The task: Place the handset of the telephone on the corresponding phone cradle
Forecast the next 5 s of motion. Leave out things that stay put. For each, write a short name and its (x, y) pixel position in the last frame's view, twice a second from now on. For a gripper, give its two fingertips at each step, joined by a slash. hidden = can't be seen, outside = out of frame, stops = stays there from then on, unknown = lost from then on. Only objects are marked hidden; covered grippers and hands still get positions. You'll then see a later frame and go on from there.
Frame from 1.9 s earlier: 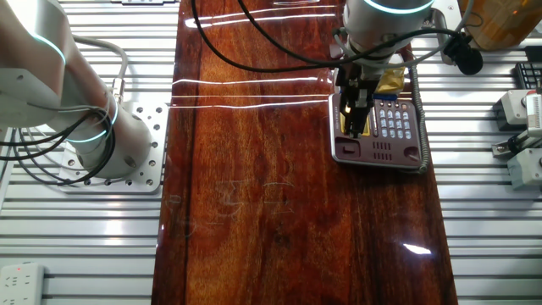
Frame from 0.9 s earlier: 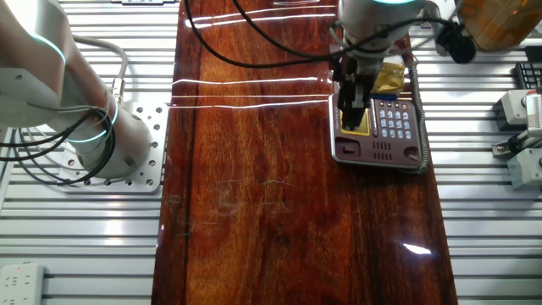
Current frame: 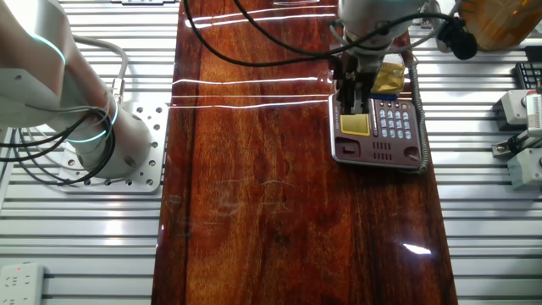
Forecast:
gripper: (344, 112)/(344, 112) (347, 105)/(347, 105) (353, 79)/(353, 79) (368, 54)/(368, 54) (384, 36)/(384, 36) (384, 37)/(384, 37) (388, 45)/(388, 45) stops

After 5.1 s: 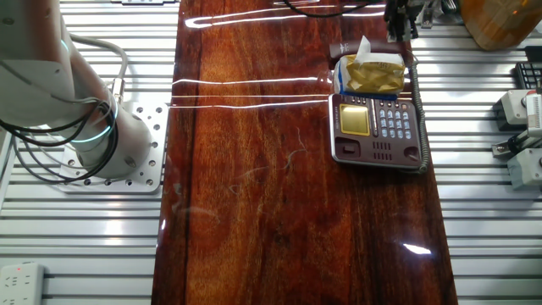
gripper: (390, 42)/(390, 42) (389, 43)/(389, 43) (389, 43)/(389, 43) (389, 37)/(389, 37) (376, 37)/(376, 37) (380, 35)/(380, 35) (378, 39)/(378, 39) (376, 42)/(376, 42) (374, 45)/(375, 47) (372, 40)/(378, 52) (368, 32)/(382, 59)

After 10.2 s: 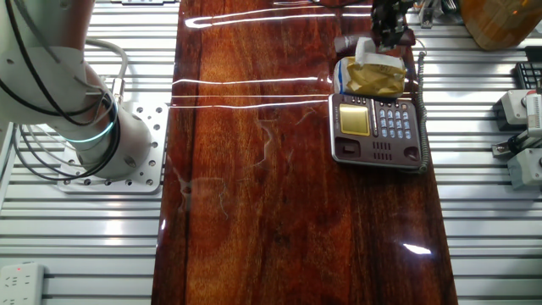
maroon telephone handset: (375, 44) (375, 29) (374, 14) (373, 10) (370, 21) (369, 24) (373, 28) (373, 53) (374, 67) stops
gripper: (374, 36)/(380, 51) (376, 26)/(382, 41) (373, 8)/(379, 24) (373, 4)/(379, 20) (369, 19)/(375, 35) (368, 20)/(375, 36) (370, 21)/(377, 37) (377, 52)/(385, 69) (375, 61)/(383, 78) stops

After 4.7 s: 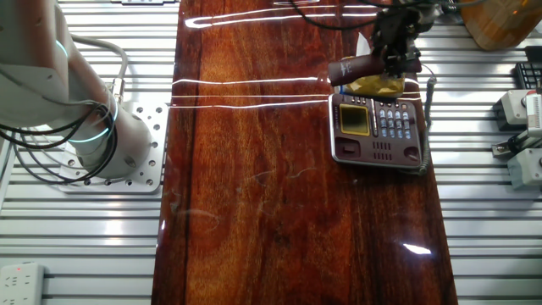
maroon telephone handset: (374, 66) (373, 66) (373, 66) (373, 65) (373, 69) (373, 102) (379, 123) (386, 128) (393, 134) (400, 139) (395, 141)
gripper: (375, 60)/(384, 78) (373, 60)/(381, 77) (373, 60)/(379, 77) (376, 60)/(378, 77) (374, 67)/(377, 85) (373, 100)/(379, 119) (383, 116)/(391, 135) (401, 119)/(409, 139) (403, 129)/(412, 149) (403, 130)/(411, 150) (401, 132)/(408, 152)

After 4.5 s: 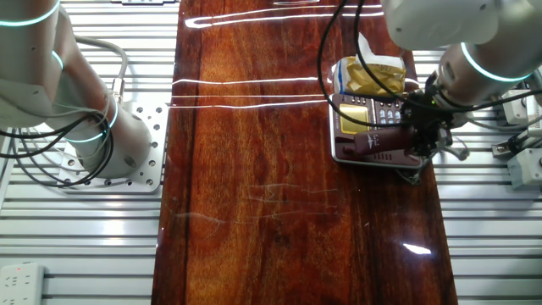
maroon telephone handset: (400, 139) (395, 141) (391, 144) (388, 145) (386, 147) stops
gripper: (403, 130)/(411, 150) (401, 132)/(408, 152) (396, 135)/(402, 154) (389, 137)/(395, 156) (389, 138)/(395, 157) (389, 137)/(395, 157) (389, 137)/(394, 157) (388, 138)/(394, 157) (388, 135)/(396, 159) (387, 130)/(398, 163) (390, 128)/(399, 161)

